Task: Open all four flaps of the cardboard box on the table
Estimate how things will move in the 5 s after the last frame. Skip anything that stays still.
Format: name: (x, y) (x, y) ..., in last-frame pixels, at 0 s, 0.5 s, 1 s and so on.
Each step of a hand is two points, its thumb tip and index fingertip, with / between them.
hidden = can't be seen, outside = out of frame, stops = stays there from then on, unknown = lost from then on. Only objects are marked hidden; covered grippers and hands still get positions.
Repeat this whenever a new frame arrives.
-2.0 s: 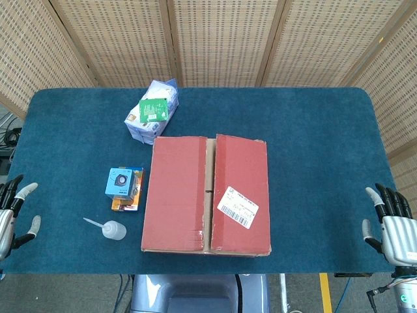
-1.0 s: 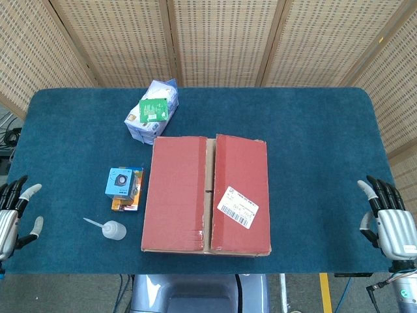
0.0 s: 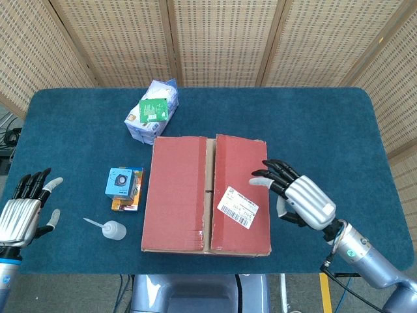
red cardboard box: (207, 196) (207, 196) (207, 196) (207, 196) (207, 195) (209, 195) (209, 194) (210, 193) (220, 193) (215, 195) (216, 197)
left hand: (57, 211)/(62, 179) (59, 209)/(64, 178) (59, 209)/(64, 179) (58, 210)/(63, 179) (58, 209)/(63, 179) (58, 209)/(62, 178) (57, 209)/(62, 178) (57, 208)/(62, 177) (59, 205)/(65, 175) (71, 198)/(81, 168) (103, 191)/(122, 166)
right hand: (280, 198)/(250, 181) (245, 209)/(216, 197) (223, 214)/(196, 206) (220, 212)/(197, 206) (222, 208)/(204, 204) (231, 206)/(212, 201) (249, 199)/(228, 192) (274, 186)/(252, 178) (296, 180)/(273, 169) (312, 178)/(290, 166) (325, 181)/(303, 159)

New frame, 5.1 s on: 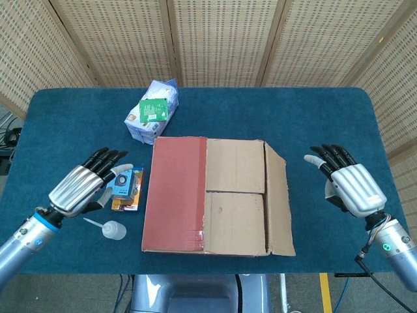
red cardboard box: (217, 197) (219, 197) (218, 197) (218, 197) (218, 197) (218, 196) (218, 194) (215, 193) (207, 192) (189, 196) (192, 197)
left hand: (110, 189)/(132, 166) (160, 193)/(184, 183) (187, 201)/(210, 195) (196, 203)/(214, 200) (192, 201)/(207, 198) (184, 197)/(201, 193) (172, 191)/(191, 186) (147, 184)/(168, 177) (114, 179)/(138, 170) (88, 173)/(108, 169) (100, 183)/(117, 152)
right hand: (328, 182)/(305, 157) (335, 189)/(314, 163) (339, 193)/(320, 166) (342, 194)/(323, 167) (343, 193)/(324, 166) (343, 192)/(325, 165) (343, 191)/(325, 164) (340, 190)/(322, 164) (335, 190)/(316, 163) (333, 191)/(314, 163) (329, 194)/(316, 163)

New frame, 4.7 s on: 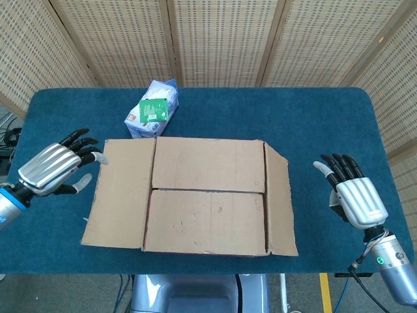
red cardboard box: (192, 197) (192, 197) (192, 197) (192, 197) (192, 197) (192, 197) (192, 197) (192, 197) (193, 193) (194, 189) (195, 182)
left hand: (90, 176)/(107, 162) (108, 188)/(123, 145) (130, 188)/(145, 144) (149, 191)/(166, 148) (161, 194)/(180, 153) (166, 192)/(184, 150) (167, 189)/(184, 143) (156, 173)/(168, 122) (159, 149)/(170, 98) (164, 127)/(175, 76) (166, 119)/(178, 70)
right hand: (332, 192)/(314, 163) (326, 196)/(318, 163) (325, 204)/(319, 162) (326, 207)/(323, 161) (330, 207)/(329, 161) (335, 208)/(334, 161) (337, 208)/(338, 160) (336, 208)/(336, 161) (338, 209)/(338, 162) (339, 211)/(340, 163) (340, 211)/(341, 164)

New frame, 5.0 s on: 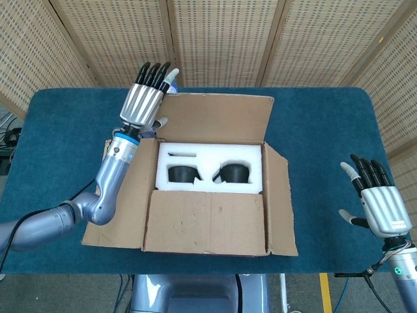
red cardboard box: (195, 182) (194, 188) (194, 191) stops
left hand: (166, 119)/(178, 70) (165, 129)/(178, 91) (162, 140)/(176, 122) (159, 157)/(173, 158) (163, 174)/(174, 177) (168, 184)/(177, 186) (170, 191)/(178, 190) (168, 195)/(176, 191) (169, 206)/(176, 197) (167, 227)/(176, 218) (158, 257)/(171, 255)

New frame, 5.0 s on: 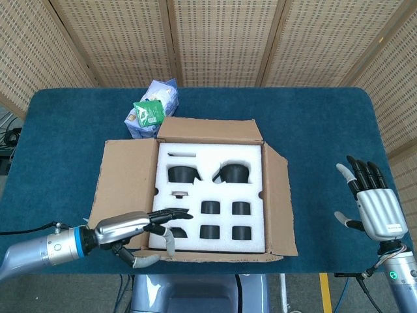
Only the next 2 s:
red cardboard box: (194, 192) (195, 211) stops
left hand: (158, 257)/(171, 255) (150, 282)/(162, 280) (146, 248)/(161, 239) (98, 224)/(106, 206) (60, 204)/(63, 181)
right hand: (336, 213)/(338, 165) (338, 214)/(340, 166) (340, 213)/(345, 165) (344, 216)/(351, 169) (348, 218)/(356, 172)

